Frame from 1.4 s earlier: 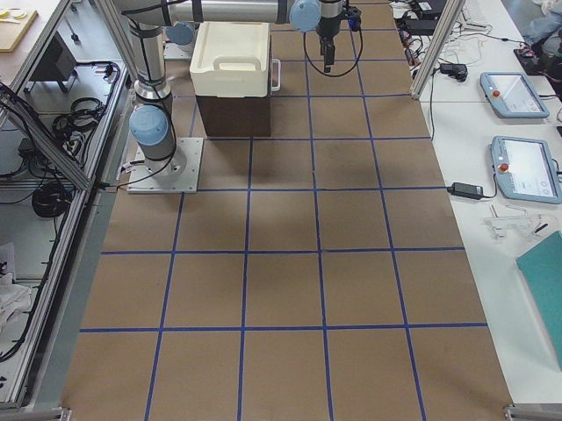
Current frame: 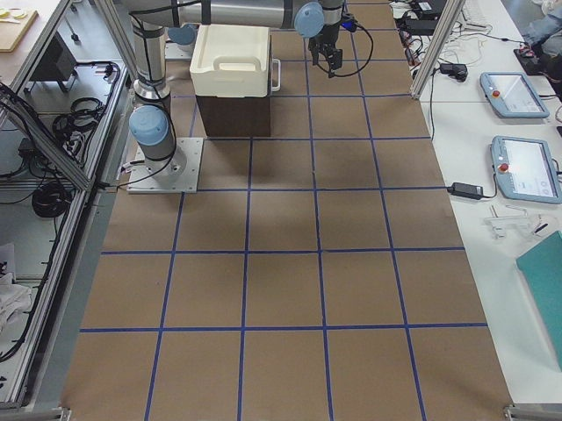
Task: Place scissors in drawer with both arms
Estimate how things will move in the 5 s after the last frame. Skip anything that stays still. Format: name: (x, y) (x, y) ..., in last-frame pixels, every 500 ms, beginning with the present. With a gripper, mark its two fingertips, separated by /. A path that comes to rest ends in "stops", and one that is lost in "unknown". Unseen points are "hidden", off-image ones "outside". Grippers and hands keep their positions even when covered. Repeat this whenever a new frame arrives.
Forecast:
robot's left gripper: outside outside outside outside/(304, 0) (324, 5)/(308, 7) (329, 12)/(313, 12) (329, 17)/(313, 16) (325, 16)/(310, 15) (323, 18)/(309, 17) (320, 18)/(311, 17) (319, 16)/(314, 15)
robot's right gripper: (316, 66)/(330, 77) (307, 64)/(325, 74) (298, 66)/(316, 76) (293, 65)/(313, 74) (292, 68)/(313, 74) (286, 73)/(307, 78) (284, 72)/(305, 77) (281, 73)/(302, 78) (279, 72)/(299, 79) (277, 73)/(297, 80) (275, 75)/(296, 82)

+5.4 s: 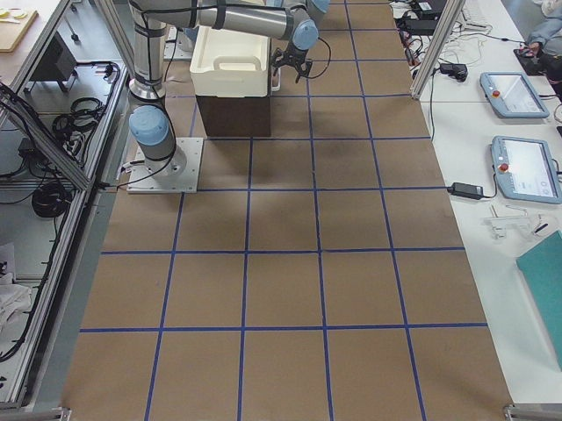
wooden drawer with white handle: (249, 81) (249, 81) (249, 81) (249, 80) (253, 80) (256, 79) (264, 79) (274, 79) (283, 79) (287, 82) (291, 82)
robot's right gripper: (275, 76)/(295, 82) (274, 77)/(294, 84) (275, 78)/(295, 84) (277, 77)/(298, 82) (280, 78)/(301, 82) (284, 78)/(305, 82) (289, 79)/(310, 81) (302, 78)/(322, 79) (311, 78)/(333, 79) (319, 80)/(340, 80) (322, 81)/(344, 80)

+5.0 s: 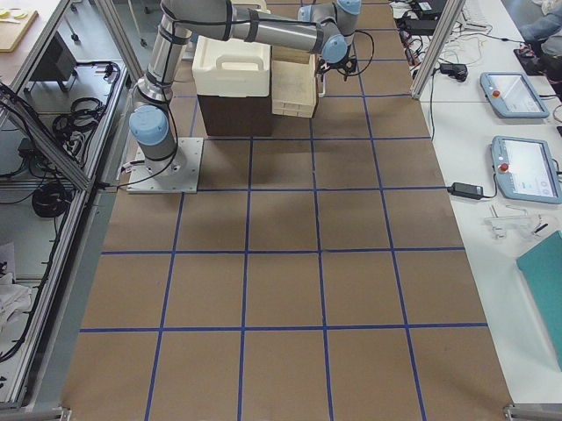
robot's left gripper: outside outside (323, 0)/outside (326, 6)/(320, 5) (327, 12)/(321, 11) (321, 19)/(314, 18) (312, 31)/(305, 30) (305, 44)/(298, 42) (299, 54)/(292, 52) (297, 62)/(290, 60) (303, 60)/(286, 56)
robot's right gripper: (322, 81)/(344, 80) (324, 81)/(345, 80) (325, 80)/(346, 79) (323, 72)/(345, 71) (319, 57)/(343, 61) (316, 48)/(337, 59) (306, 42)/(321, 57) (300, 49)/(311, 66) (302, 49)/(309, 67) (304, 49)/(310, 67) (307, 51)/(311, 69)

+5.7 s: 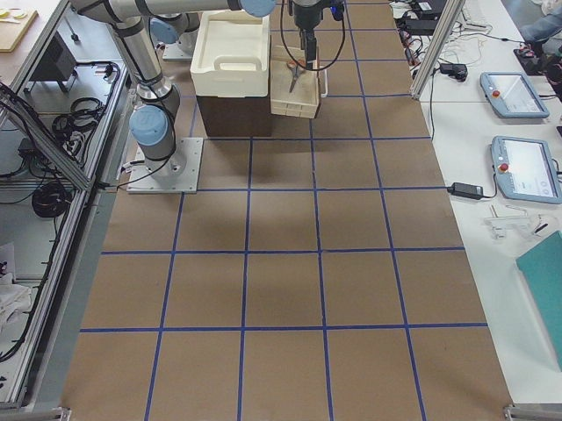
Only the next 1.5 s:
robot's left gripper: (320, 20)/(299, 26) outside/(311, 0) outside outside
robot's right gripper: (304, 50)/(309, 68) (292, 43)/(296, 62) (289, 56)/(293, 74) (289, 50)/(293, 67)

